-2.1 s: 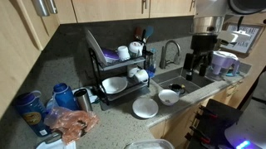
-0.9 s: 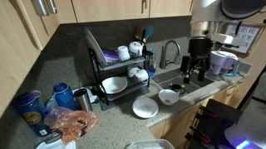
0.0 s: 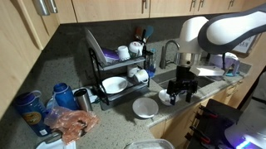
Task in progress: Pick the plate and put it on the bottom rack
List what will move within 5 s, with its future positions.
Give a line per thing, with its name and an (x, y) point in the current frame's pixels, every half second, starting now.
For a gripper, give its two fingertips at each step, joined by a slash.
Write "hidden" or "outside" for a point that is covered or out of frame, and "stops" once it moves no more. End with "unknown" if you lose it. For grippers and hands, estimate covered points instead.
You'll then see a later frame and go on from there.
gripper: (186, 102)/(173, 104) (186, 102)/(172, 105) (174, 102)/(160, 100) (169, 105)/(154, 101) (167, 106)/(152, 100) (162, 113)/(149, 105) (159, 119)/(147, 111) (155, 116)/(145, 107) (155, 118)/(146, 108) stops

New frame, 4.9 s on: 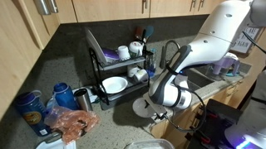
white deep plate: (145, 108) (145, 108) (145, 108) (142, 105) (138, 103) (136, 101) (137, 102) (135, 98) (133, 91) (131, 86) (132, 86)
gripper: (156, 118)/(147, 108) (156, 118)/(148, 108) (154, 117)/(148, 110) (150, 112)/(149, 110) (147, 110)/(146, 109) (145, 108)/(144, 107) (148, 110)/(147, 109) (146, 105)/(145, 104) (144, 98)/(143, 97) (142, 94)/(141, 92) (142, 94)/(141, 93)

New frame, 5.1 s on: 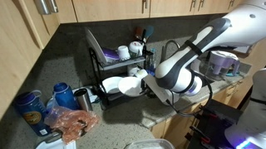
white deep plate: (132, 87) (125, 87) (120, 84) (118, 82) (116, 81) (115, 81) (115, 81) (114, 81) (113, 80) (112, 78) (111, 78)
gripper: (142, 94)/(141, 93) (135, 94)/(134, 93) (129, 93)/(128, 92) (125, 89)/(125, 88) (123, 89)/(123, 88) (122, 87)/(122, 86) (121, 88)/(121, 87) (121, 88)/(121, 87) (119, 86)/(118, 85) (117, 83)/(116, 82) (116, 82)/(116, 81)

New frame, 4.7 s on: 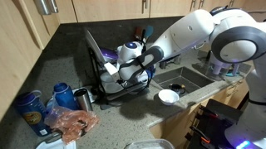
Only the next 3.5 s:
white deep plate: (111, 77) (112, 79) (113, 81) (114, 83) stops
gripper: (116, 82)/(116, 81) (116, 82)/(116, 82) (120, 86)/(120, 85) (118, 86)/(118, 85) (116, 89)/(116, 88) (117, 90)/(116, 89) (116, 89)/(113, 84) (120, 93)/(115, 83)

